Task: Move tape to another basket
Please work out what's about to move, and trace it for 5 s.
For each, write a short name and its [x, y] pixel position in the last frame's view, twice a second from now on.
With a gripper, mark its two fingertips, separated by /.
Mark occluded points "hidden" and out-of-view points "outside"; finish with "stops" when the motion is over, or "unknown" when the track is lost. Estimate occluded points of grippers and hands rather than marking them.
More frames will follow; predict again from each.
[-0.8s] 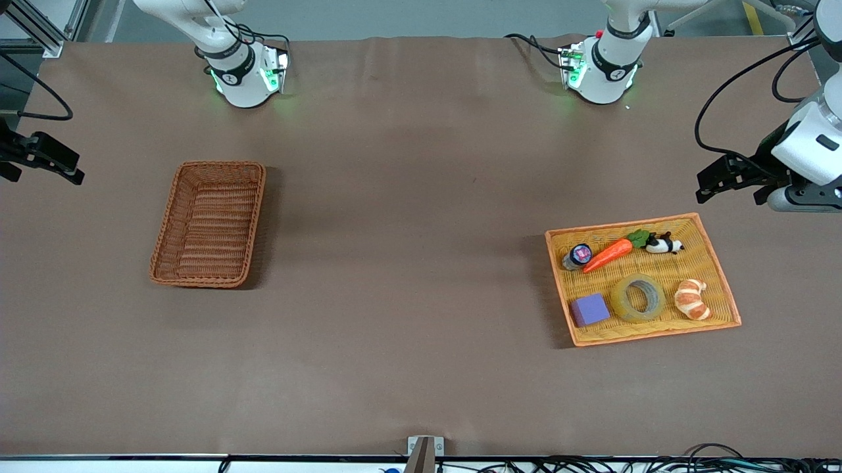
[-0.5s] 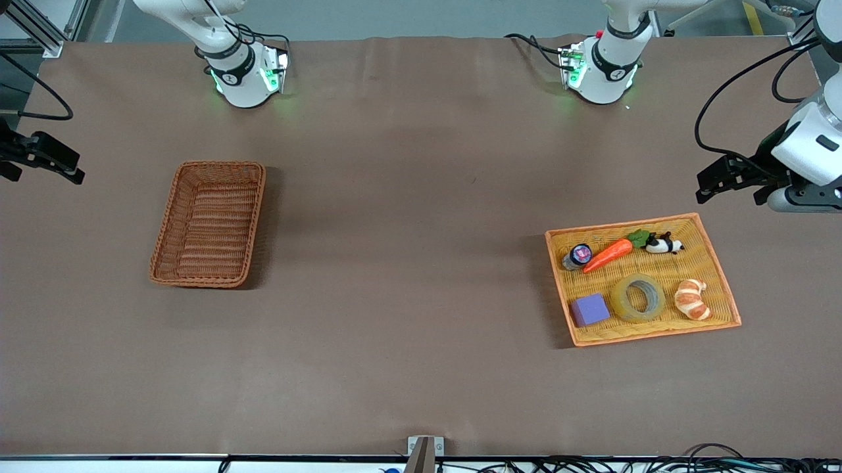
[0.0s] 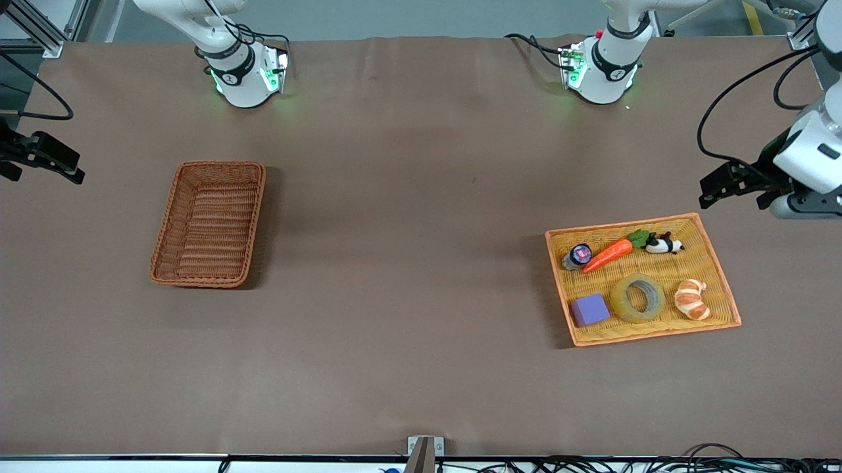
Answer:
yellowish tape roll: [638, 298] [638, 298] [638, 298] [638, 298] [638, 298] [638, 298] [620, 290] [587, 278] [452, 240] [389, 239] [381, 240]
robot's left gripper: [704, 205]/[757, 205] [691, 257]/[738, 256] [666, 290]/[707, 288] [646, 295]/[683, 293] [638, 294]/[669, 292] [647, 294]/[656, 293] [664, 306]/[673, 305] [605, 281]/[615, 282] [464, 238]/[473, 239] [401, 239]/[409, 239] [383, 241]/[393, 242]
robot's right gripper: [21, 176]/[80, 179] [22, 175]/[81, 178] [24, 174]/[82, 176] [24, 173]/[82, 176] [24, 173]/[82, 176] [24, 173]/[82, 176] [24, 174]/[83, 176] [24, 174]/[83, 176] [24, 174]/[83, 177] [41, 185]/[98, 186] [147, 235]/[196, 229]

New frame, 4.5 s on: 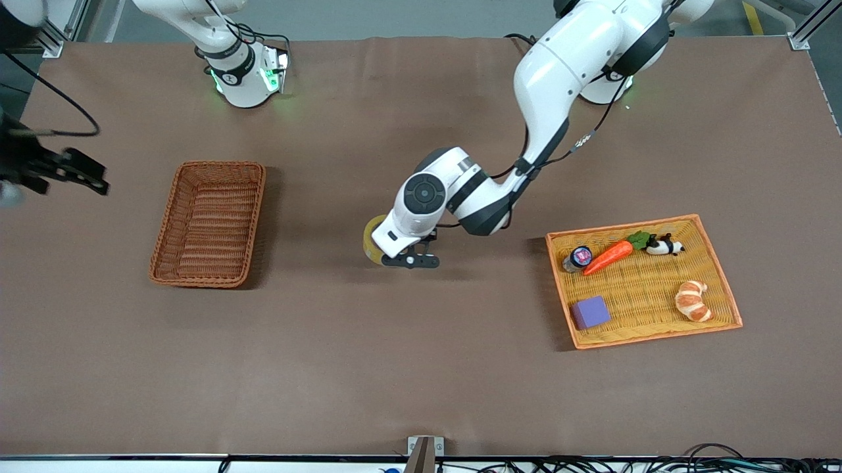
yellowish tape roll: [385, 239] [380, 241] [375, 242] [371, 243] [371, 243] [371, 243] [374, 244] [352, 252] [315, 251] [274, 240] [233, 230]
robot's left gripper: [399, 239]/[408, 239] [382, 242]/[393, 243] [395, 251]/[432, 252] [522, 255]/[570, 255] [657, 254]/[710, 254] [685, 219]/[740, 221] [688, 191]/[738, 195] [688, 204]/[739, 208] [688, 207]/[740, 210] stops
robot's right gripper: [48, 189]/[103, 190] [154, 238]/[202, 231] [243, 253]/[285, 247] [324, 255]/[361, 250] [334, 255]/[368, 249] [337, 253]/[368, 247] [353, 251]/[366, 248] [344, 260]/[352, 259] [251, 250]/[260, 250] [194, 233]/[203, 231] [186, 227]/[195, 225]

